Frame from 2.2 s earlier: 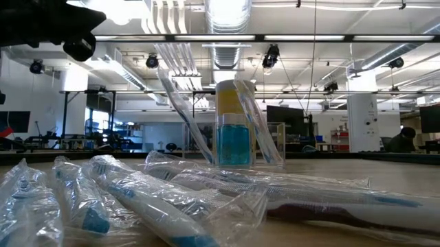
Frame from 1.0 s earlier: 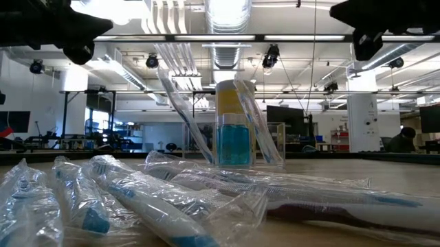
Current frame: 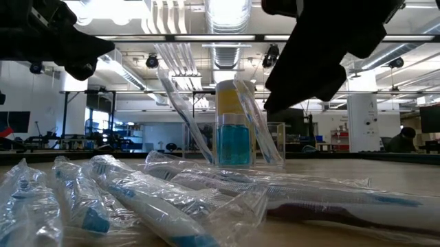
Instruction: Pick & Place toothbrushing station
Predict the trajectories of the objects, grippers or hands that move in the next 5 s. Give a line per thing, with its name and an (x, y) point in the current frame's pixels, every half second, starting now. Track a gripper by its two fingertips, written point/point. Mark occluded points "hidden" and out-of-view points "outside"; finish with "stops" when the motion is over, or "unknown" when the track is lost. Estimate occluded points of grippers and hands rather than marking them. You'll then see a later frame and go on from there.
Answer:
wrapped purple and white toothbrush: (256, 176) (258, 177) (241, 163) (251, 73) (265, 21) hidden hidden (258, 167) (258, 167) (257, 167) (253, 124)
wrapped blue and white toothbrush: (154, 204) (154, 204) (145, 204) stops
robot's left gripper: (111, 51)/(110, 51) (110, 52)/(110, 52) (110, 52)/(110, 52) (110, 51)/(110, 50) (110, 38)/(110, 37) (129, 23)/(115, 6) (156, 16)/outside (154, 9)/outside (154, 9)/outside stops
robot's right gripper: (268, 93)/(266, 111) (272, 188)/(272, 187) (274, 176)/(274, 176) (271, 56)/(271, 56) (286, 9)/(286, 9) outside (249, 12)/(249, 12) (274, 116)/(275, 117) (284, 152)/(286, 149) (287, 182)/(287, 177) (293, 184)/(293, 184)

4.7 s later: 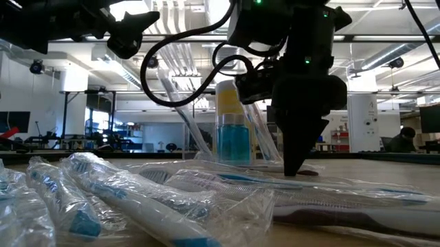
wrapped purple and white toothbrush: (256, 167) (250, 95) (244, 22) (232, 7) (218, 10) (217, 10) (210, 8) (189, 6) (142, 11) (135, 19) (128, 28)
robot's left gripper: (154, 11)/outside (154, 12)/outside (155, 7)/outside (160, 6)/outside outside outside outside outside outside (121, 11)/(120, 9) (121, 15)/(119, 13)
robot's right gripper: (290, 183)/(290, 180) (292, 179)/(292, 179) (261, 49)/(261, 50) outside (210, 10)/(210, 11) (210, 10)/(211, 11) (210, 10)/(210, 10) outside/(217, 2) outside outside (334, 10)/(334, 10)

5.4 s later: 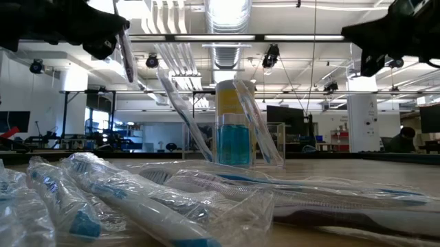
wrapped purple and white toothbrush: (122, 34) (151, 53) (179, 72) (196, 94) (199, 110) (191, 118) stops
robot's left gripper: (123, 19)/(122, 18) (136, 39)/(134, 38) (176, 57)/(176, 57) (198, 79)/(198, 78) (199, 101)/(200, 101) (195, 90)/(197, 87) (172, 48)/(171, 39) (126, 30)/(126, 30) (109, 45)/(108, 45) (102, 60)/(102, 59) (105, 65)/(104, 64)
robot's right gripper: (341, 30)/(341, 30) (337, 38)/(337, 38) (334, 33)/(333, 33) (333, 35)/(333, 35) (331, 40)/(331, 40) (332, 40)/(331, 40) (332, 40)/(332, 40) (333, 37)/(333, 37) (331, 34)/(331, 34) (302, 6)/(302, 6) outside

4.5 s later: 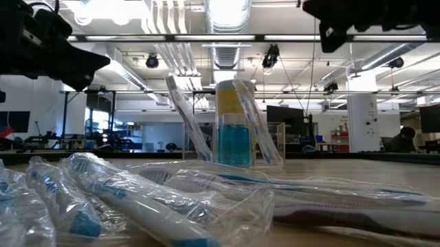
wrapped blue and white toothbrush: (282, 184) (282, 184) (282, 184) (282, 184) (283, 185) (283, 185) (279, 176) (283, 86) (305, 16) (328, 7) (344, 14)
robot's right gripper: (302, 6)/(302, 6) outside (260, 25)/(260, 25) (261, 87)/(260, 91) (255, 136)/(256, 147) (250, 190)/(252, 191) (263, 191)/(263, 187) (253, 113)/(253, 113) outside outside outside

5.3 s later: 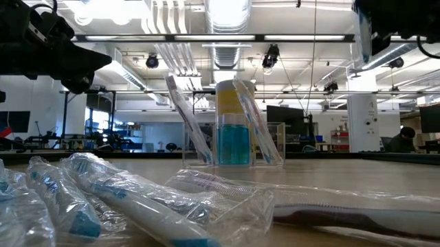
wrapped blue and white toothbrush: (361, 14) (366, 19) (357, 36) (342, 34) (304, 38) (271, 69) (259, 101) (256, 114) (255, 117) (254, 121) (253, 122)
robot's right gripper: (355, 1)/(354, 3) (362, 14)/(361, 15) (348, 42)/(348, 43) (336, 33)/(336, 34) (297, 36)/(297, 37) (259, 68)/(259, 68) (251, 102)/(252, 103) (251, 112)/(252, 113) (249, 96)/(254, 99) (277, 29)/(281, 36) (332, 22)/(332, 22)

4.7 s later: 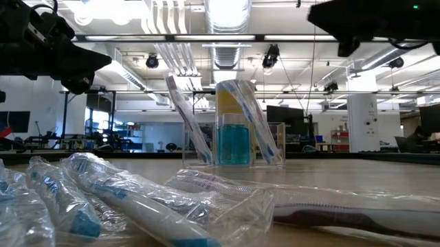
wrapped blue and white toothbrush: (143, 204) (143, 204) (143, 204) (143, 204) (143, 204) (143, 204) (141, 205) (137, 207) (139, 207) (141, 205) (141, 195)
robot's left gripper: (105, 66)/(105, 65) (105, 65)/(105, 65) (106, 66)/(105, 65) (99, 61)/(99, 60) (87, 72)/(87, 72) (100, 57)/(99, 56) (105, 85)/(70, 65) (108, 137)/(64, 125) (129, 141)/(98, 138) (120, 140)/(87, 136) (99, 138)/(96, 137)
robot's right gripper: (307, 11)/(305, 17) (352, 17)/(351, 17) (349, 12)/(349, 12) (357, 5)/(357, 5) (352, 21)/(352, 21) (352, 22)/(352, 22) (347, 33)/(347, 33) (345, 38)/(345, 38) (344, 39)/(344, 39) stops

